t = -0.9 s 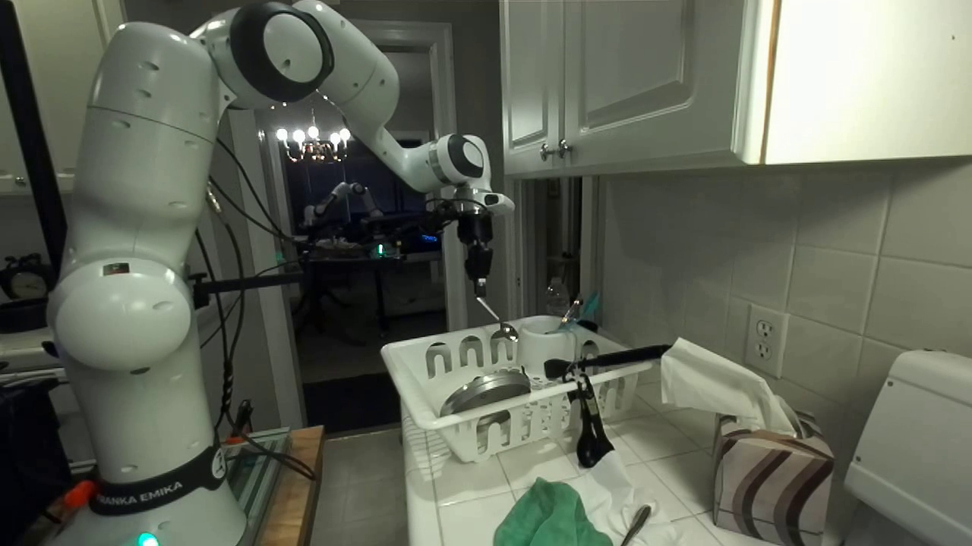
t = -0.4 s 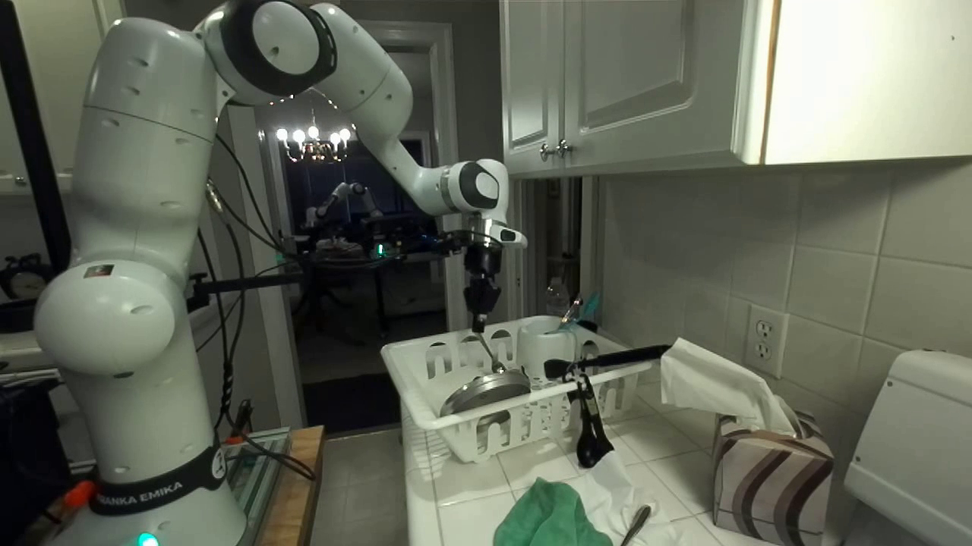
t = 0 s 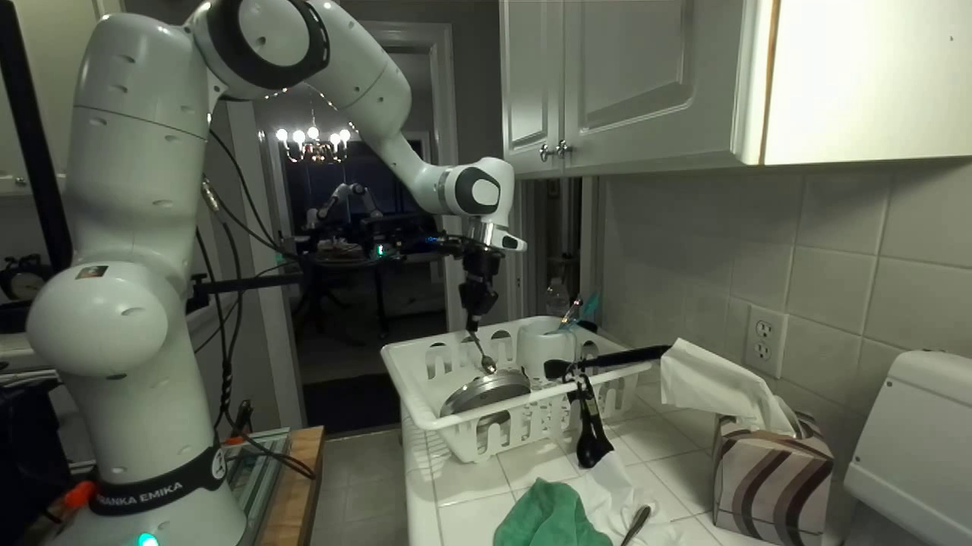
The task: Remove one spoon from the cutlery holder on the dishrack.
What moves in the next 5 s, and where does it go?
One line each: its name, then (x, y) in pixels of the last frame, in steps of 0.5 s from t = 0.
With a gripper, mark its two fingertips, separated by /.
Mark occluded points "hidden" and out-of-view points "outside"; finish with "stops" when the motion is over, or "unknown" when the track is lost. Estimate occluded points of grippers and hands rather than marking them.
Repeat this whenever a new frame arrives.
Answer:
metal spoon: (481, 350) (461, 333) (447, 341) (449, 348) (453, 353) (452, 372) (448, 388) stops
gripper: (473, 328)/(473, 328) (449, 309)/(449, 309) (438, 317)/(437, 316) (440, 322)/(440, 322) (445, 330)/(444, 330) (449, 330)/(447, 329) (462, 327)/(452, 322) (463, 320)/(452, 321) (470, 324)/(453, 323) (471, 330)/(448, 326) (458, 368)/(431, 355)

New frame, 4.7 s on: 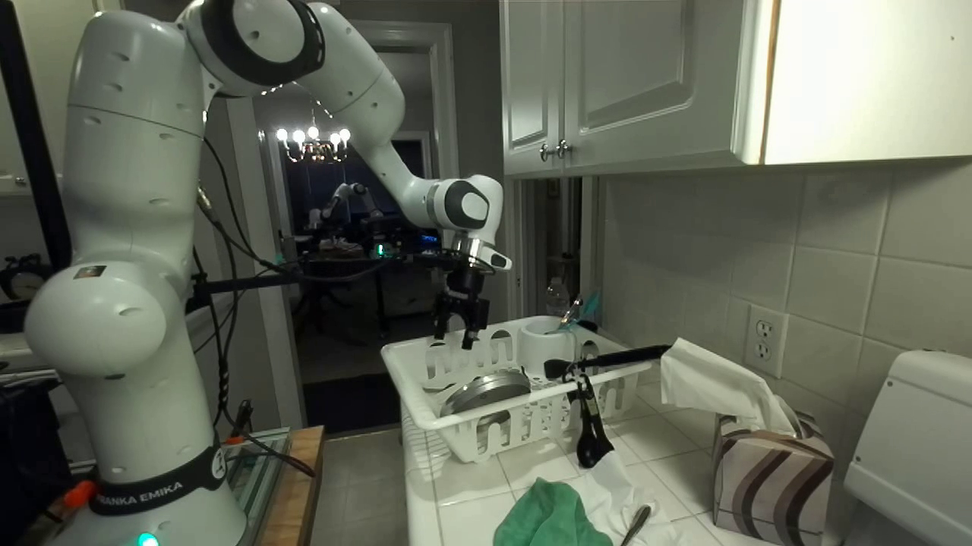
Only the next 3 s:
gripper: (467, 346)/(441, 338) (451, 378)/(424, 364) (443, 385)/(421, 373) (435, 393)/(428, 389) (436, 384)/(436, 383) (446, 350)/(445, 350) (452, 353)/(442, 348)

